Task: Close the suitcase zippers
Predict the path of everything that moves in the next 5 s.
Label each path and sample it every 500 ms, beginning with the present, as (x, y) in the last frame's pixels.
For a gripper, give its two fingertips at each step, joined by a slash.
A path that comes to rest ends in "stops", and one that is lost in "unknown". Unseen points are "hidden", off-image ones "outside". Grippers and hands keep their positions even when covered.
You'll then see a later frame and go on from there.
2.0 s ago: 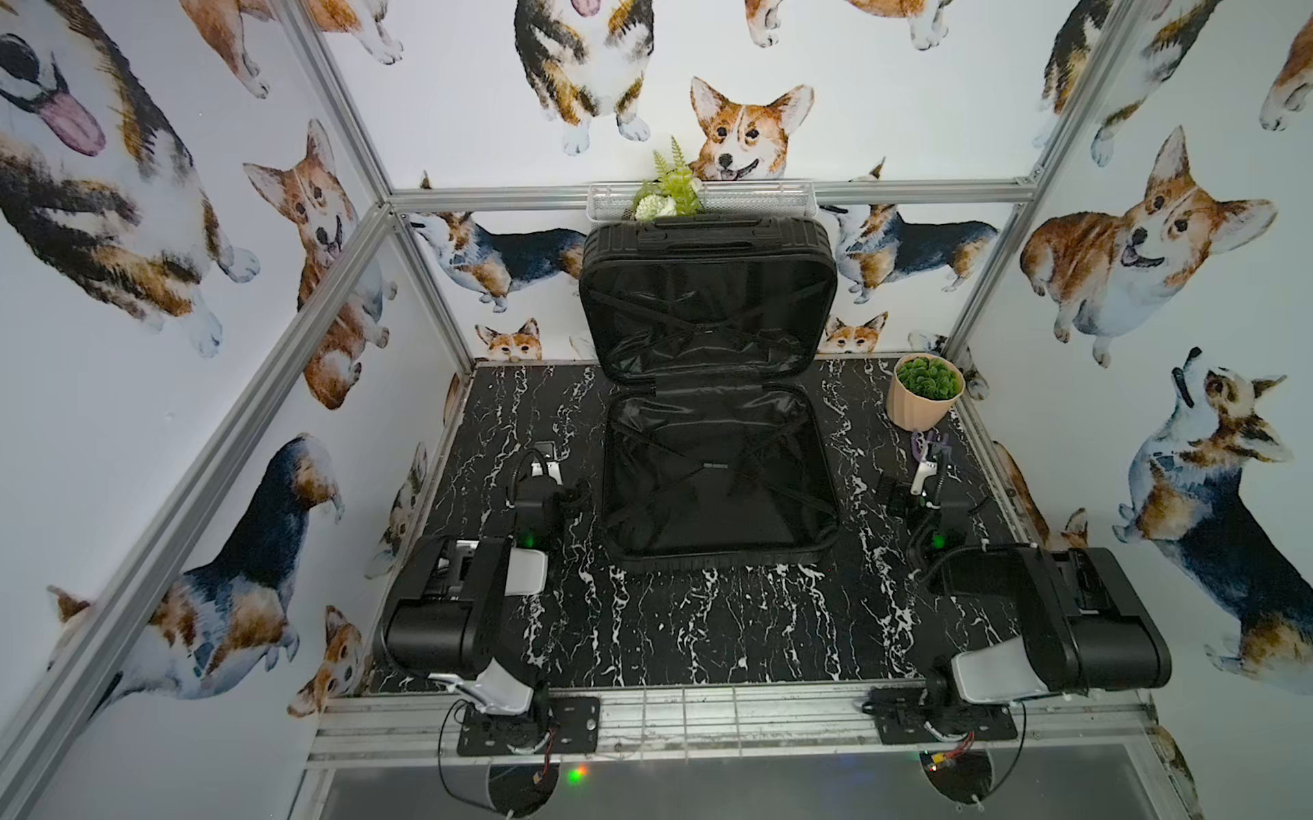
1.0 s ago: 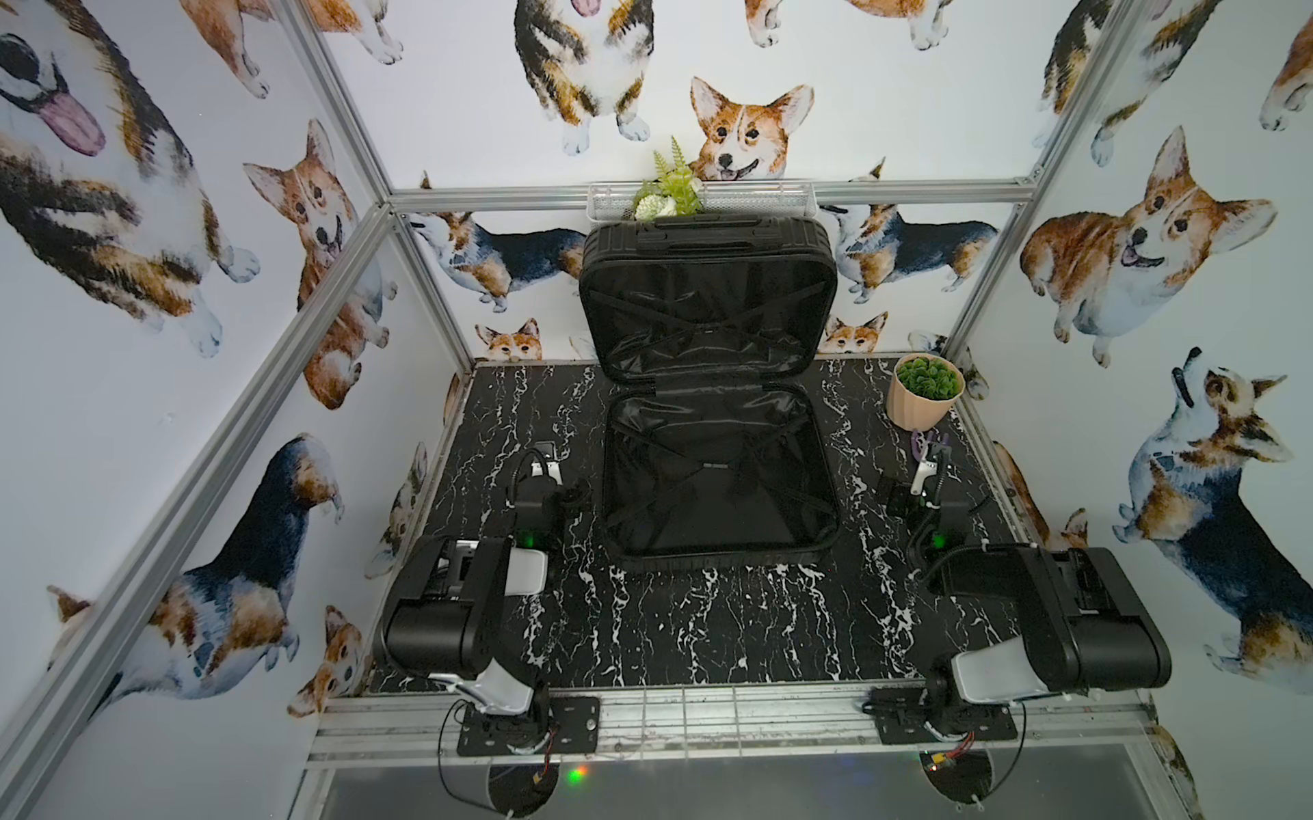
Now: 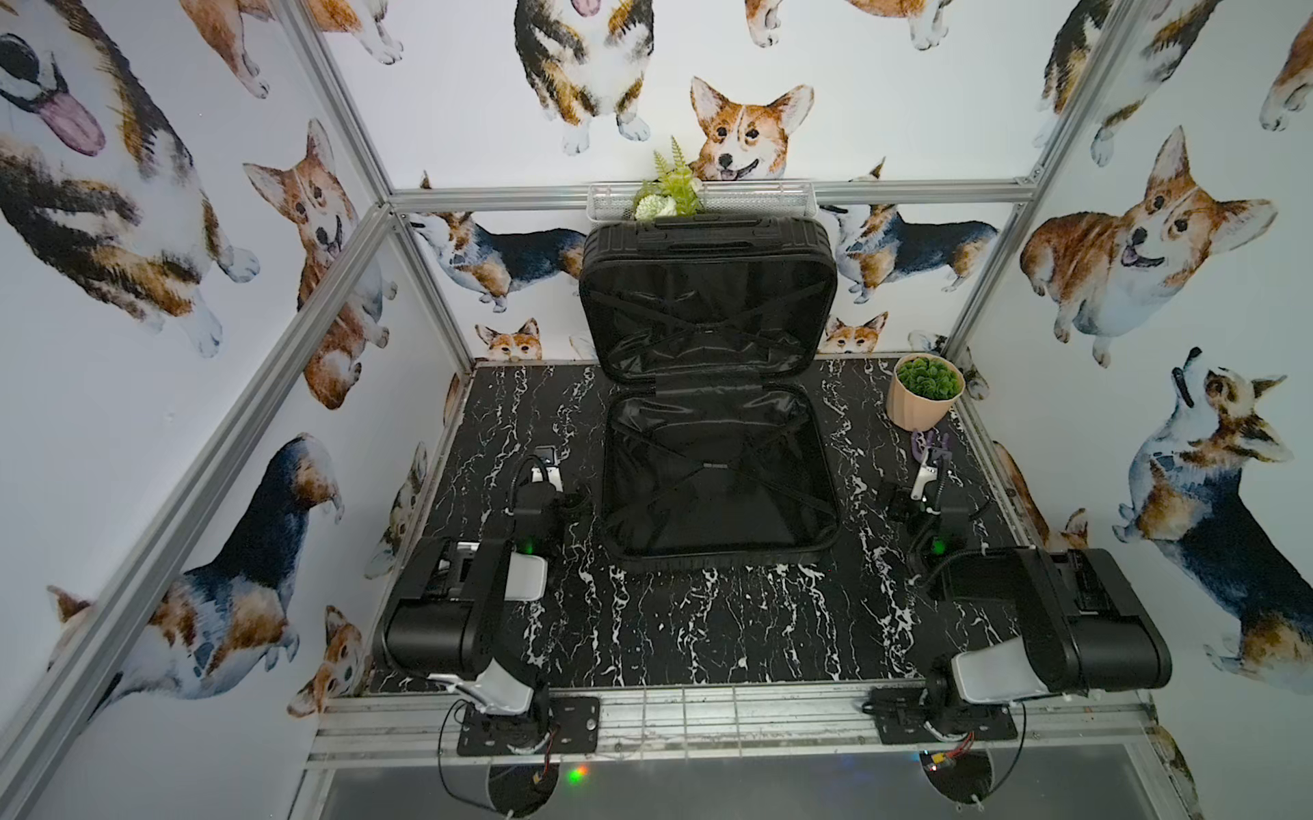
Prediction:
black hard-shell suitcase: (714, 394) (714, 394) (714, 394) (714, 394) (714, 394) (714, 395) (717, 403) (716, 419) (721, 434) (722, 451) (722, 451)
left gripper: (589, 488)/(585, 504) (584, 474)/(580, 492) (583, 451)/(580, 475) (598, 454)/(597, 488) (609, 461)/(608, 488) (609, 467)/(609, 479) (609, 466)/(609, 478) (604, 453)/(604, 466) (584, 444)/(584, 469) (574, 433)/(577, 463) (612, 422)/(615, 456)
right gripper: (882, 488)/(886, 504) (887, 476)/(891, 494) (890, 421)/(895, 446) (846, 338)/(852, 376) (838, 296)/(843, 332) (834, 298)/(836, 317) (841, 319)/(843, 337) (844, 374)/(847, 396) (848, 445)/(851, 462) (856, 476)/(858, 492) (857, 454)/(859, 474)

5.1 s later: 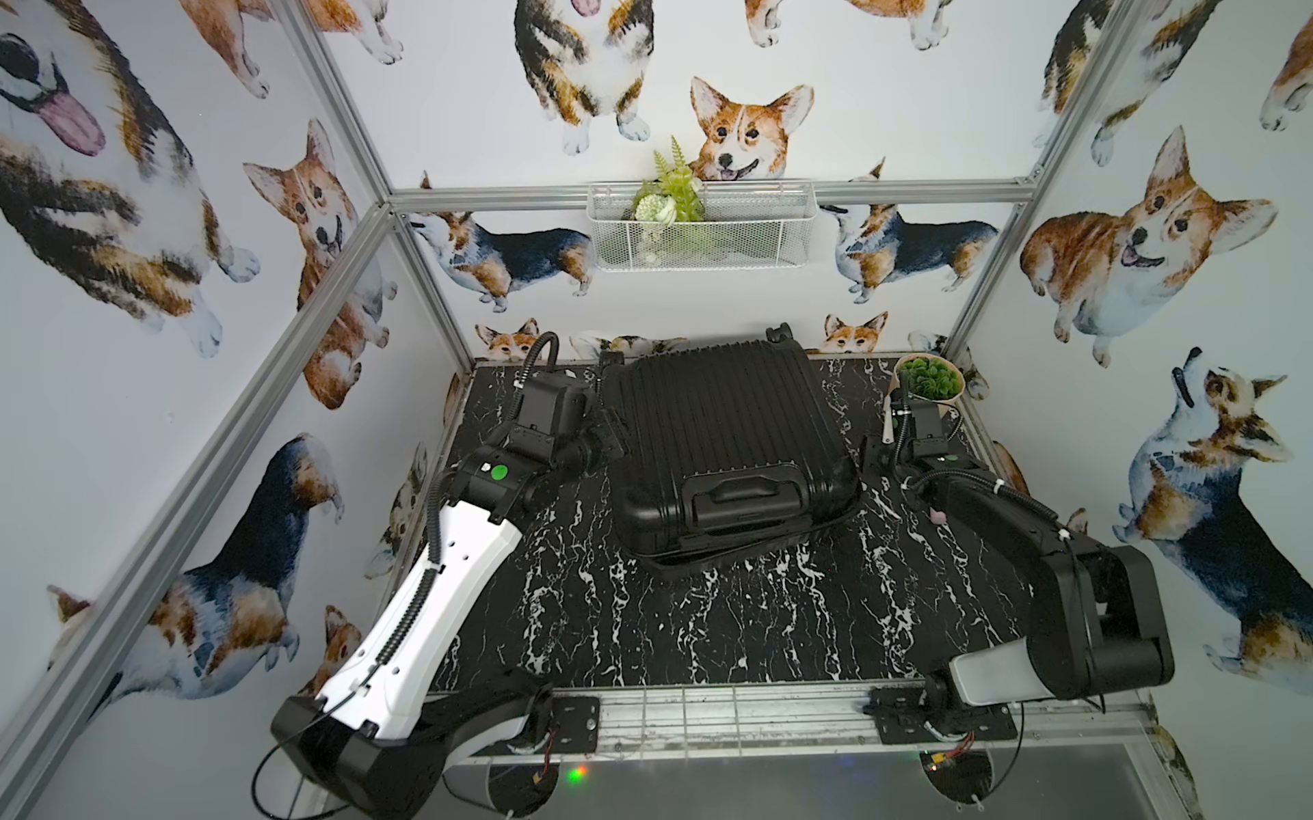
black hard-shell suitcase: (722, 451) (700, 447) (661, 435) stops
left gripper: (618, 420)/(620, 455) (632, 478)/(620, 504) (630, 480)/(616, 502) (632, 482)/(618, 502) (622, 476)/(609, 494) (590, 461)/(582, 477) (569, 428)/(569, 444) (575, 398)/(573, 412) (581, 383)/(579, 397) stops
right gripper: (858, 451)/(860, 471) (814, 474)/(817, 492) (761, 500)/(763, 517) (757, 498)/(759, 517) (765, 490)/(769, 512) (801, 472)/(805, 499) (829, 477)/(833, 506) (811, 504)/(819, 528) (785, 517)/(793, 535) (767, 517)/(772, 532) (757, 517)/(761, 531)

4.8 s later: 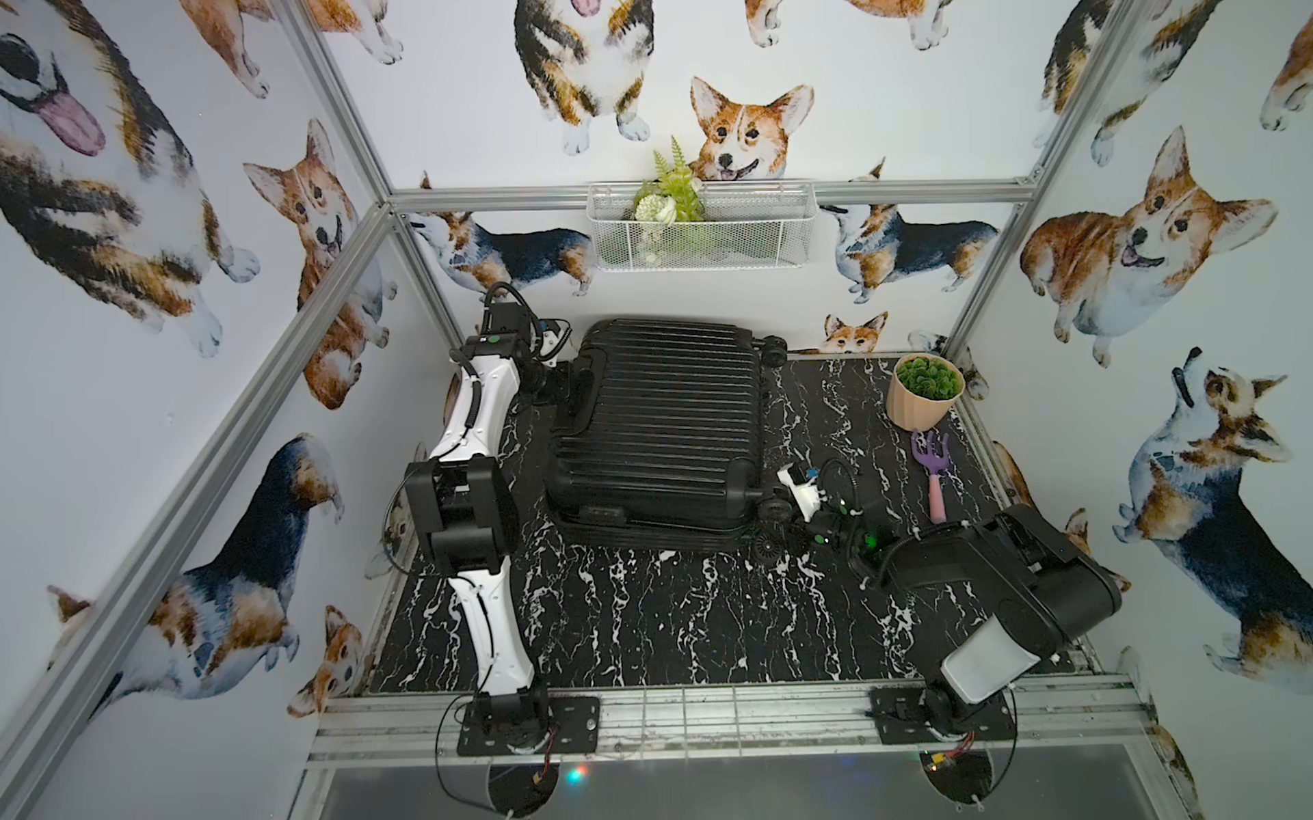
left gripper: (581, 379)/(579, 394) (581, 378)/(579, 392) (579, 371)/(577, 390) (665, 461)/(655, 481) (740, 502)/(731, 522) (765, 498)/(759, 516) (773, 487)/(766, 506) (773, 484)/(767, 503) (768, 480)/(762, 499) (727, 473)/(717, 495) (608, 388)/(603, 416)

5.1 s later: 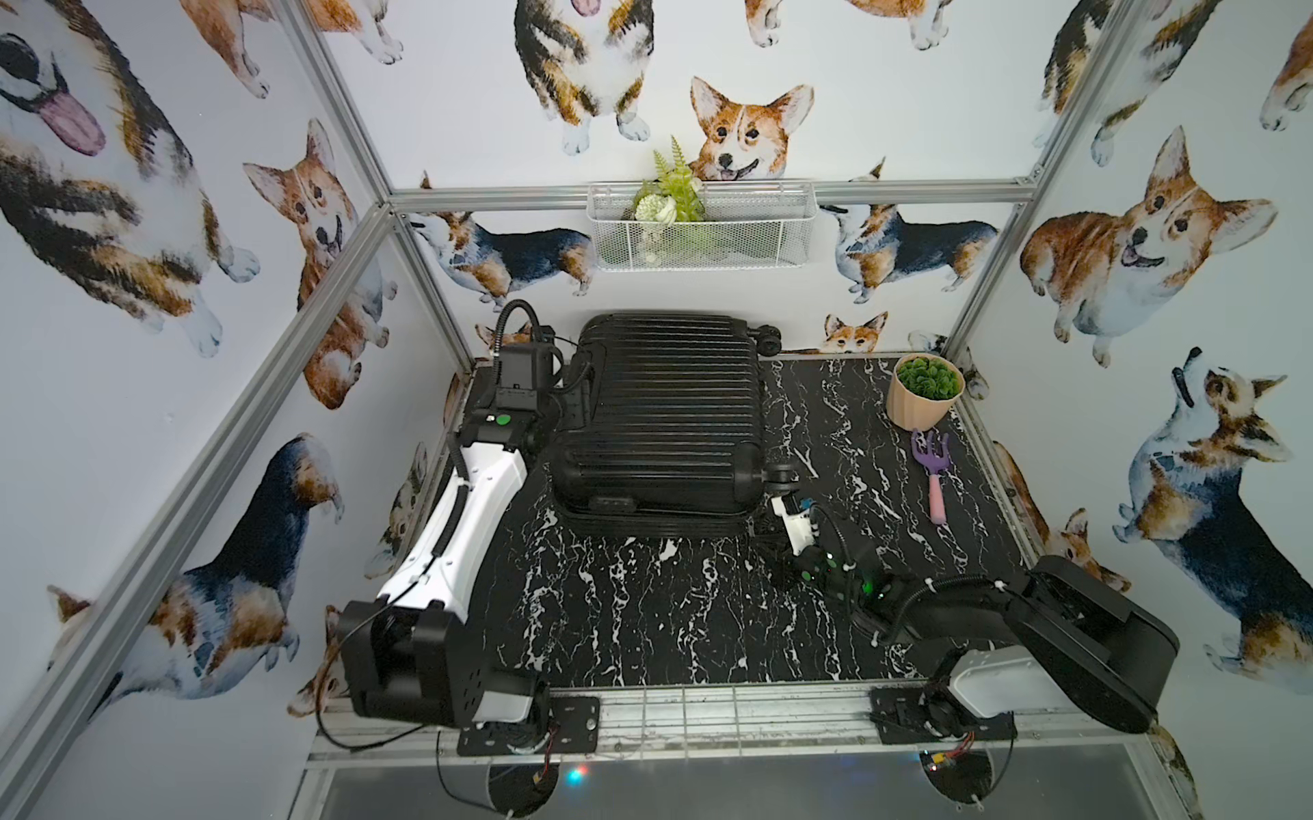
left gripper: (591, 375)/(587, 404) (583, 381)/(581, 398) (576, 397)/(574, 413) (572, 407)/(572, 423) (572, 414)/(572, 431) (572, 416)/(572, 433) (569, 421)/(570, 438) (566, 426)/(568, 442) (560, 436)/(563, 454) (566, 443)/(570, 462) (578, 449)/(580, 469)
right gripper: (747, 521)/(751, 533) (747, 519)/(751, 531) (756, 516)/(758, 528) (748, 524)/(750, 534) (743, 528)/(745, 538) (747, 523)/(749, 533) (749, 520)/(751, 530) (751, 517)/(753, 527) (733, 529)/(735, 540) (708, 541)/(711, 552) (681, 553)/(685, 563)

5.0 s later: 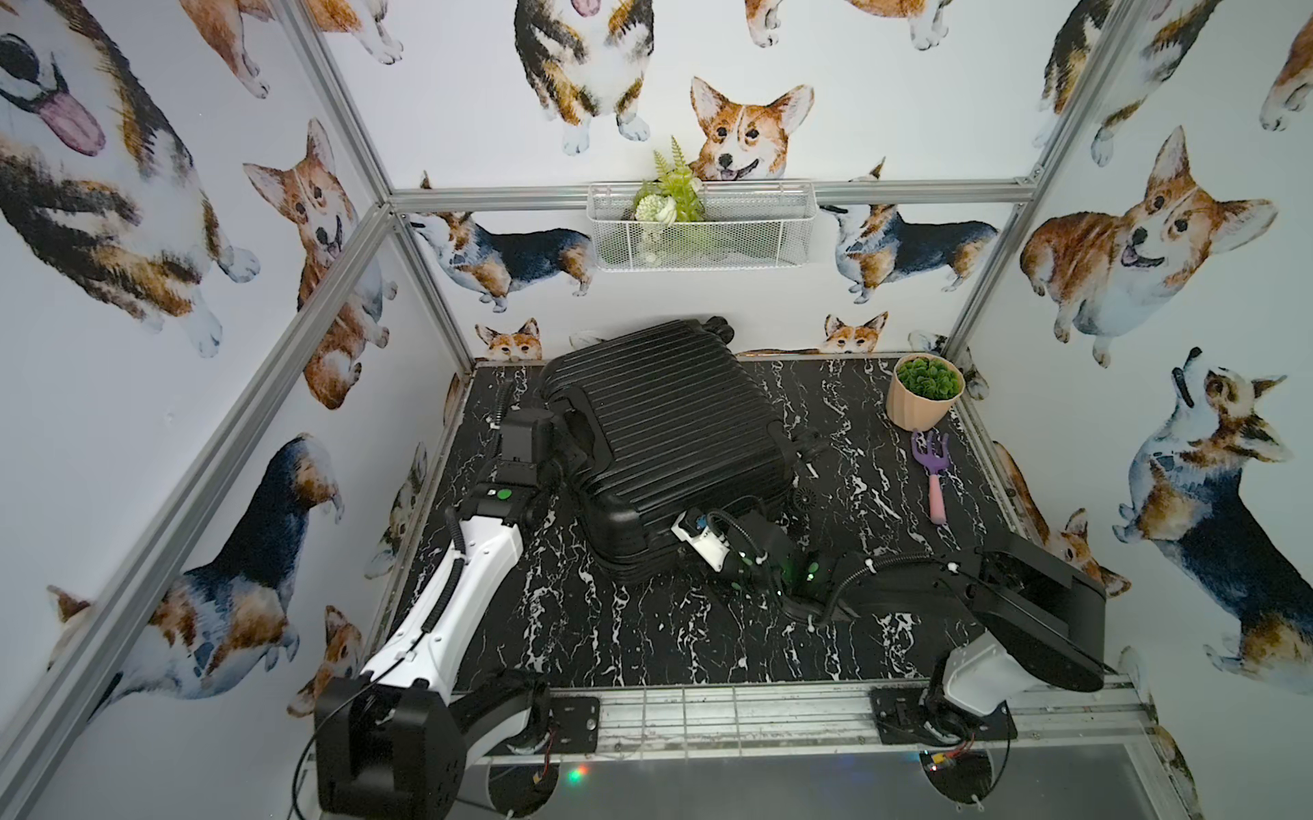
black hard-shell suitcase: (667, 445) (682, 440) (693, 432) (695, 430) (695, 430) (694, 432) (689, 437) (686, 436) (682, 435) (674, 440) (668, 445)
left gripper: (579, 449)/(581, 469) (579, 428)/(581, 451) (593, 439)/(587, 460) (608, 457)/(596, 471) (623, 465)/(610, 477) (633, 473)/(621, 481) (630, 478)/(618, 486) (631, 479)/(619, 488) (637, 487)/(624, 497) (640, 491)/(627, 503) (637, 499)/(625, 511)
right gripper: (679, 553)/(683, 564) (715, 538)/(719, 548) (758, 519)/(761, 529) (767, 515)/(769, 525) (769, 514)/(771, 524) (772, 512)/(774, 523) (774, 514)/(776, 524) (767, 520)/(769, 531) stops

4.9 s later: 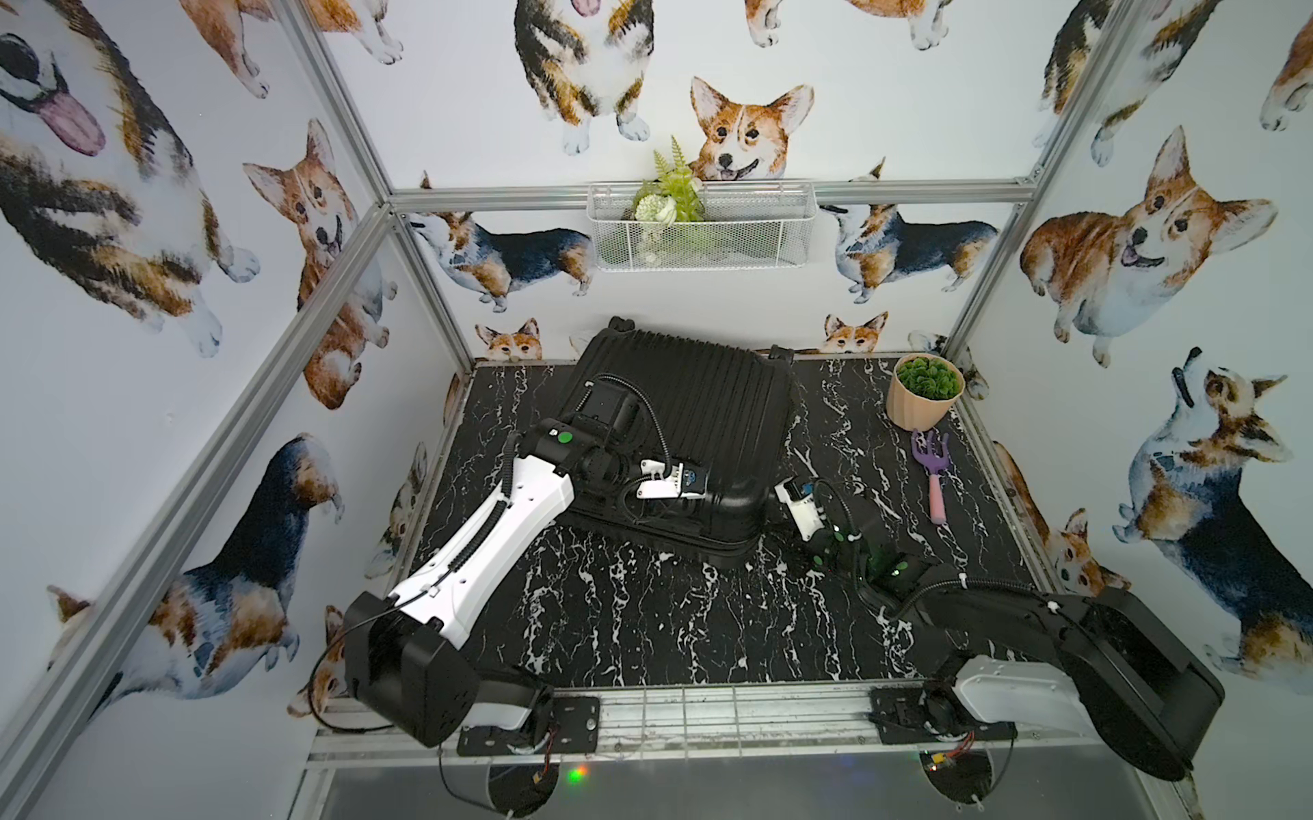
left gripper: (638, 498)/(626, 510) (635, 503)/(623, 513) (635, 503)/(623, 515) (641, 501)/(629, 513) (649, 500)/(636, 512) (691, 498)/(679, 511) (741, 494)/(731, 509) (768, 471)/(757, 487) (782, 453)/(771, 469) (718, 445)/(704, 461) (708, 463)/(693, 471)
right gripper: (765, 523)/(767, 533) (761, 526)/(763, 536) (762, 524)/(764, 534) (762, 526)/(764, 536) (751, 533)/(753, 544) (748, 530)/(750, 540) (747, 523)/(749, 533) (738, 523)/(740, 533) (732, 521)/(734, 531) (743, 512)/(745, 523) (745, 510)/(747, 521)

